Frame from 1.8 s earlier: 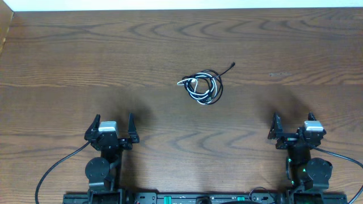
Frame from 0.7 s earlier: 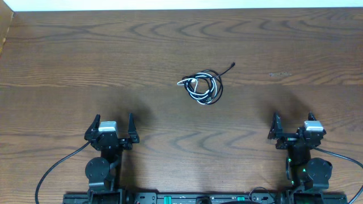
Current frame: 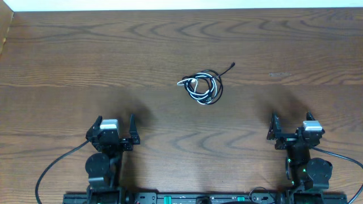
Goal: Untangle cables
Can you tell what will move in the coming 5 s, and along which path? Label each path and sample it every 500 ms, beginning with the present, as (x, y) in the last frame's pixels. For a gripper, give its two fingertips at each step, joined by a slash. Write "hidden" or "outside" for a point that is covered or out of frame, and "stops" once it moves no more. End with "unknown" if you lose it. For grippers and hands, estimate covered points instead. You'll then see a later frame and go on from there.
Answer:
black cable: (206, 86) (206, 86) (206, 86) (206, 86) (206, 86) (206, 86) (204, 84) (203, 85) (202, 85) (199, 85) (197, 85)
white cable: (200, 87) (200, 87) (200, 87) (200, 87) (200, 87) (200, 87) (196, 81) (195, 84) (194, 86) (193, 91) (191, 91)
robot's left gripper: (102, 116)/(132, 115) (99, 88)/(131, 91) (123, 60)/(154, 66) (168, 62)/(192, 65) (178, 86)/(198, 76) (188, 81)/(189, 80) (204, 56)/(205, 56) (196, 58)/(197, 58) (170, 67)/(171, 66) (138, 76)/(150, 74) (153, 75)/(165, 73)
robot's right gripper: (274, 113)/(305, 113) (272, 105)/(305, 100) (265, 73)/(295, 67) (259, 66)/(286, 61) (258, 71)/(284, 67) (259, 71)/(283, 67) (233, 70)/(251, 67) (227, 69)/(244, 68) (227, 68)/(241, 69) (211, 84)/(219, 86) (209, 85)/(209, 85)

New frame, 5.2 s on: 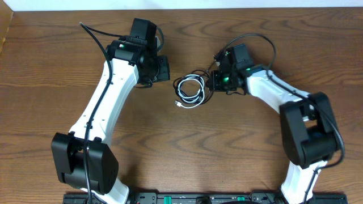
black cable: (196, 85) (216, 71) (216, 71) (216, 69) (223, 67) (218, 63) (201, 69) (193, 70) (185, 72) (180, 73) (181, 72)
white cable: (191, 91) (204, 85) (204, 84) (205, 82) (215, 82) (209, 79) (190, 80) (189, 78) (189, 75) (190, 73) (191, 70)
robot's left gripper: (158, 75)/(170, 74) (173, 67)/(185, 67) (188, 71)/(200, 69) (201, 71)/(212, 67) (215, 72)/(227, 68) (208, 72)/(217, 67) (179, 74)/(180, 73) (170, 55)/(171, 55) (185, 54)/(186, 54) stops
robot's right gripper: (206, 83)/(206, 83) (212, 68)/(212, 68) (213, 65)/(213, 65) (214, 63)/(214, 63) (215, 57)/(215, 57) (216, 55)/(216, 55) (237, 62)/(237, 62) (266, 68)/(266, 68) (222, 63)/(228, 62) (203, 71)/(209, 67) (202, 73)/(210, 69)

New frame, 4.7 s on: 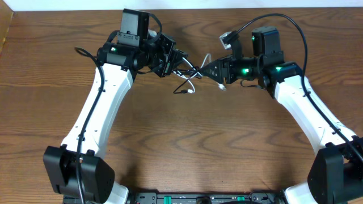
black cable: (182, 73) (181, 71) (178, 66) (175, 66) (171, 60) (175, 57) (183, 58) (190, 60) (182, 66) (175, 71) (169, 72)
white cable: (193, 72) (189, 69) (186, 64) (185, 63) (181, 58) (183, 56) (190, 57) (196, 58) (193, 69) (190, 79) (172, 83)
robot's left gripper: (186, 55)/(187, 54) (186, 54)/(186, 53) (183, 51)/(183, 50) (183, 51)/(183, 50) (177, 45)/(177, 44) (177, 39)/(177, 38) (180, 40)/(180, 39) (197, 47)/(197, 46) (174, 40)/(174, 39) (155, 50)/(155, 49) (155, 52)/(156, 51)
robot's right gripper: (202, 70)/(209, 67) (200, 75)/(209, 71) (184, 71)/(193, 73) (195, 65)/(200, 67) (189, 67)/(195, 67) (189, 70)/(192, 69) (184, 63)/(188, 63) (192, 58)/(192, 58) (210, 81)/(210, 81) (244, 102)/(244, 102) (253, 92)/(265, 95)

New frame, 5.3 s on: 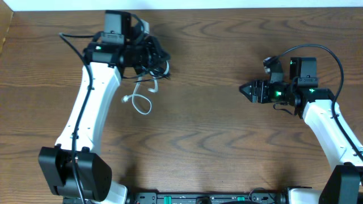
black cable: (155, 74) (178, 82) (188, 81) (186, 82) (200, 79) (205, 96) (203, 96) (202, 97) (204, 95) (207, 94) (208, 95)
white cable: (147, 88) (161, 87) (175, 90) (179, 94) (199, 95) (204, 105) (204, 105) (204, 105) (205, 104) (207, 104) (209, 105)
robot's left gripper: (168, 55)/(169, 55) (181, 59)/(182, 58) (190, 57)/(190, 57) (194, 59)/(195, 58) (178, 63)/(185, 55) (177, 68)/(188, 67) (198, 77)/(207, 80) (204, 78)/(212, 82) (208, 80)/(214, 84) (211, 77)/(213, 78) (197, 74)/(198, 74)
robot's right gripper: (240, 88)/(254, 88) (213, 89)/(222, 81) (203, 90)/(212, 78) (188, 90)/(194, 77) (205, 83)/(205, 83) (209, 97)/(209, 97) (207, 98)/(207, 98) (210, 95)/(210, 95) (209, 95)/(209, 95) (209, 94)/(209, 94) (210, 90)/(210, 90)

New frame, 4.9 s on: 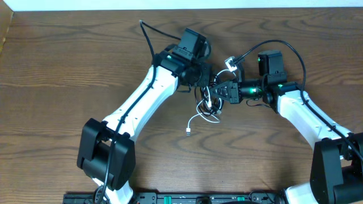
black cable: (208, 95) (205, 93) (175, 80) (184, 82) (194, 76) (203, 68) (204, 67) (202, 65) (200, 63) (196, 77) (208, 107)
white cable: (208, 105) (213, 104) (184, 85) (191, 92) (197, 93) (204, 89) (209, 90) (218, 91) (227, 91) (232, 99) (233, 91)
robot's left gripper: (205, 77)/(206, 77) (159, 68)/(160, 67) (139, 65)/(140, 65) (170, 61)/(171, 61) (189, 46)/(190, 46) (202, 40)/(203, 39) (200, 24)/(200, 24) (190, 10)/(190, 10) (137, 6)/(137, 5) (112, 49)/(113, 48) (98, 62)/(99, 61)
robot's right gripper: (209, 91)/(209, 91) (219, 95)/(219, 95) (227, 91)/(234, 92) (216, 78)/(225, 77) (208, 79)/(218, 77) (206, 72)/(216, 67) (212, 72)/(223, 70) (223, 91)/(224, 92) (236, 90)/(236, 90) (248, 100)/(248, 100) (242, 89)/(242, 89)

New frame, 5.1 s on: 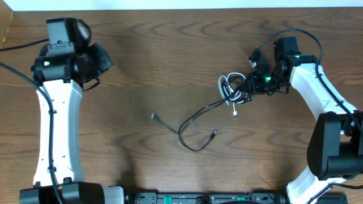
black cable: (211, 113) (209, 111) (209, 107) (210, 107) (214, 107) (222, 107) (218, 104) (218, 103) (213, 103) (206, 103) (202, 102)
white cable: (233, 89) (228, 79) (222, 75) (228, 77) (238, 82) (247, 89) (239, 80) (240, 82) (235, 92) (201, 84) (195, 74)
robot's left gripper: (105, 61)/(107, 60) (164, 57)/(175, 55) (200, 60)/(210, 60) (223, 59)/(233, 61) (220, 62)/(229, 60) (176, 50)/(177, 50) (202, 65)/(216, 61) (226, 76)/(237, 73) (231, 81)/(232, 81) (193, 55)/(194, 55) (200, 47)/(201, 47)
robot's right gripper: (239, 89)/(239, 89) (226, 79)/(226, 79) (225, 77)/(225, 77) (227, 76)/(227, 76) (228, 75)/(228, 75) (257, 74)/(257, 74) (237, 70)/(237, 70) (233, 71)/(233, 71) (236, 72)/(236, 72) (266, 79)/(266, 79) (228, 70)/(237, 68)

